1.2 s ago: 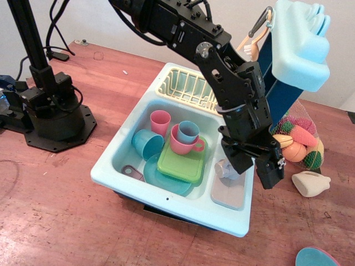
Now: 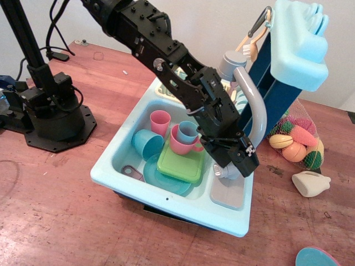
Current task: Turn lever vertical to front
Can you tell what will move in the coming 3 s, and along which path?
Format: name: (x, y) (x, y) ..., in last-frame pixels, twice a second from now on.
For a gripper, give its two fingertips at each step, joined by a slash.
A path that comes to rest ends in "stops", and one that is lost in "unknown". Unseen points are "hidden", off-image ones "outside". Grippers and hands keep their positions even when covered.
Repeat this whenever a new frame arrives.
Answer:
black robot gripper: (224, 166)/(247, 176) (211, 151)/(232, 159) (198, 136)/(218, 142) (185, 121)/(203, 125) (182, 117)/(200, 121) stops

